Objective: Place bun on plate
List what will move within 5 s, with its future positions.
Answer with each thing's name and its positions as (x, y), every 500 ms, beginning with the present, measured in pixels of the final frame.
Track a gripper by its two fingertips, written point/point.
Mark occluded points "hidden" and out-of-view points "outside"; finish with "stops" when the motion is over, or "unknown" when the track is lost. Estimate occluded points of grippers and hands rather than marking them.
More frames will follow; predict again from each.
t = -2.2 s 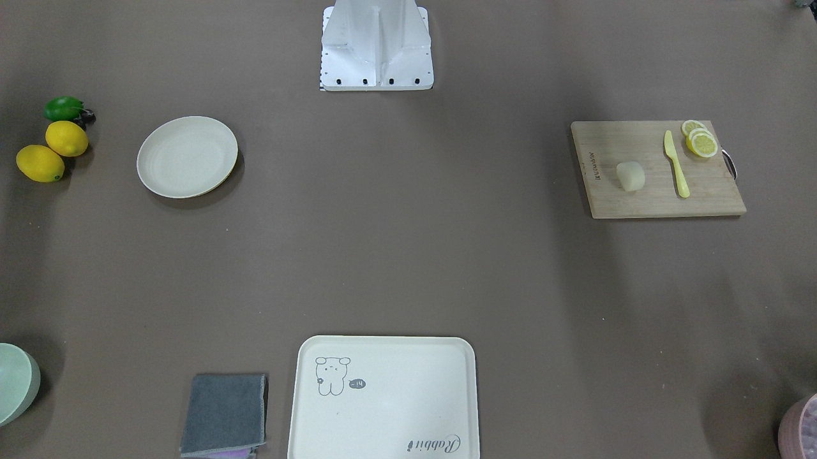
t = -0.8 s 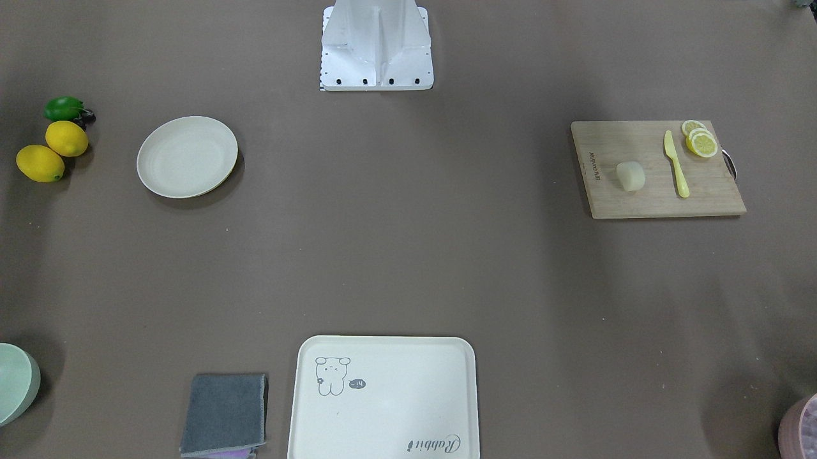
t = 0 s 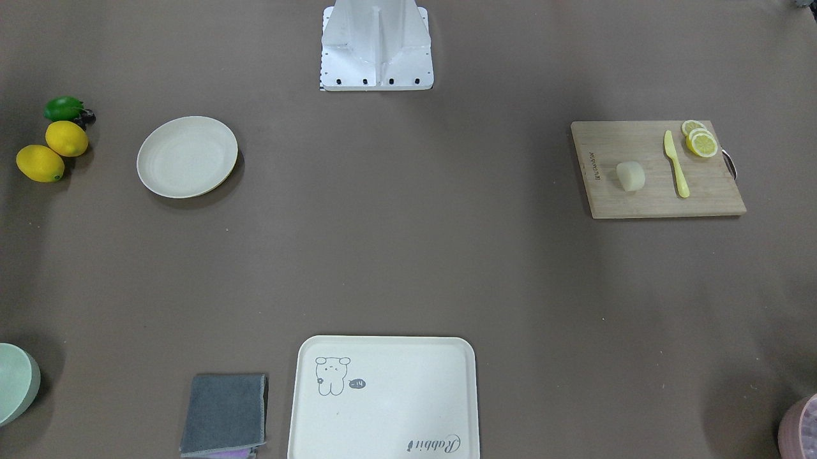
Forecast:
round white plate: (186, 157) (186, 157) (186, 157) (186, 157) (186, 157) (186, 157) (186, 157) (186, 157) (189, 158) (246, 175) (303, 193)
robot's left gripper: outside outside outside (796, 164)/(757, 164) (749, 157)/(715, 154) (702, 153)/(670, 151) (679, 157)/(647, 157) (671, 158)/(640, 159) (669, 161)/(638, 162) (659, 168)/(626, 173) (662, 164)/(631, 171)
robot's right gripper: outside outside outside outside (36, 188)/outside (95, 179)/(45, 194) (137, 178)/(96, 191) (165, 168)/(132, 179) (162, 172)/(147, 177) (185, 181)/(183, 182) (256, 197)/(254, 197)

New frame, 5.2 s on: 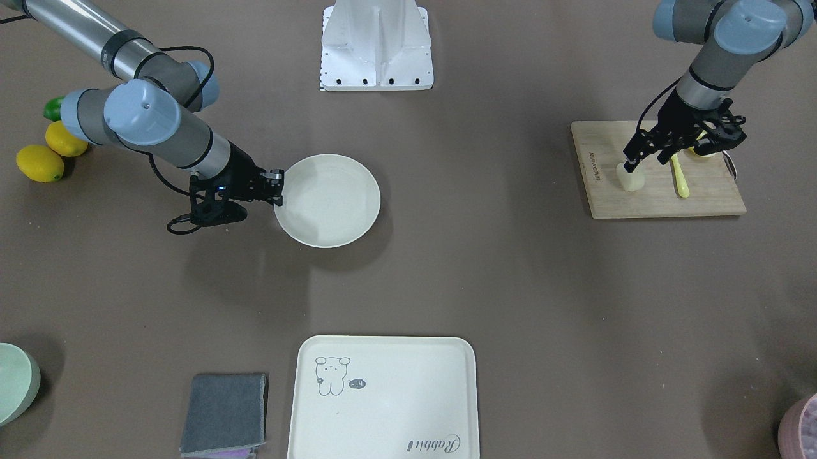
round white plate: (327, 200) (347, 202) (365, 203) stops
pale steamed bun: (631, 176) (631, 176) (632, 176) (630, 176) (606, 179) (552, 185) (492, 192) (429, 199) (382, 203) (371, 200) (371, 200)
robot's left gripper: (660, 164)/(628, 171) (652, 171)/(625, 177) (645, 175)/(626, 178) (637, 176)/(625, 178) (629, 173)/(619, 174) (572, 181)/(562, 181) (475, 188)/(463, 190) (409, 203)/(397, 205) (385, 203)/(372, 206) (377, 199)/(362, 201) (392, 194)/(351, 200)
robot's right gripper: (281, 203)/(279, 204) (310, 207)/(308, 207) (322, 204)/(319, 204) (334, 200)/(309, 204) (333, 202)/(292, 209) (289, 219)/(246, 225) (186, 239)/(142, 247) (122, 242)/(78, 251) stops

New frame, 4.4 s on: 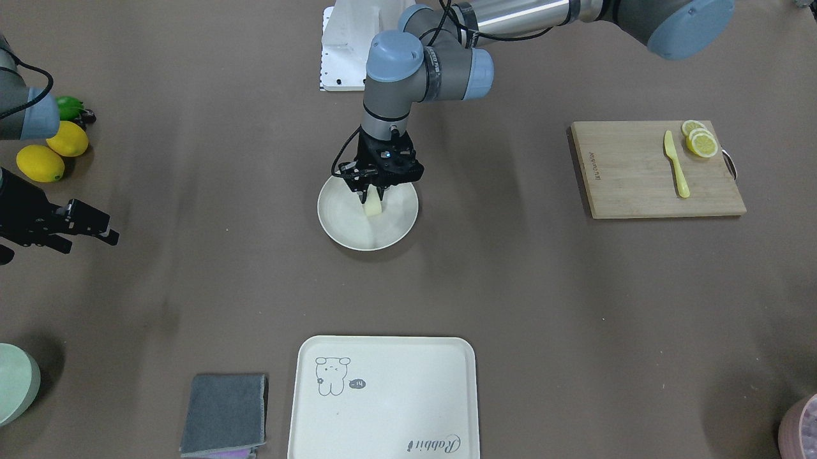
robot's left gripper: (378, 199)/(363, 202) (389, 194)/(351, 199) (447, 205)/(403, 207) (609, 241)/(562, 236) (802, 245)/(747, 244) outside/(800, 213) outside/(803, 208) stops
robot's right gripper: (116, 241)/(72, 250) (117, 241)/(73, 250) (100, 247)/(55, 254) outside outside outside outside outside outside outside outside

